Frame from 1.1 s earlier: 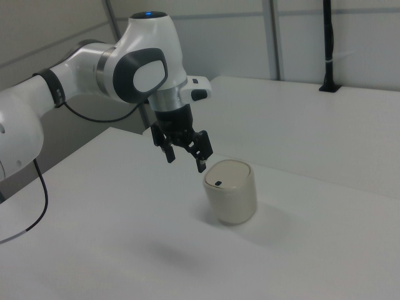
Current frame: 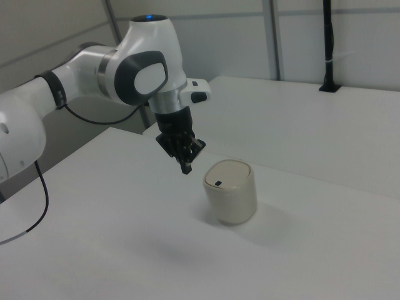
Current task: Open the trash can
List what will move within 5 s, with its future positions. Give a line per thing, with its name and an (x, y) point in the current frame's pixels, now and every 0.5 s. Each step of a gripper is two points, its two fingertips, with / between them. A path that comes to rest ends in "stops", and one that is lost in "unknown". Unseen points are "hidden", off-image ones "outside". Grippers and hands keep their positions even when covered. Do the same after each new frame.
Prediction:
cream trash can lid: (228, 174) (228, 174) (229, 173) (230, 173) (231, 168) (233, 160) (234, 152) (235, 148) stops
gripper: (188, 172)/(188, 172) (207, 170)/(207, 170) (218, 179)/(218, 179) (220, 178)/(219, 178) (213, 173)/(213, 173) (202, 170)/(193, 167) (207, 169)/(182, 163) (207, 168)/(178, 160) stops

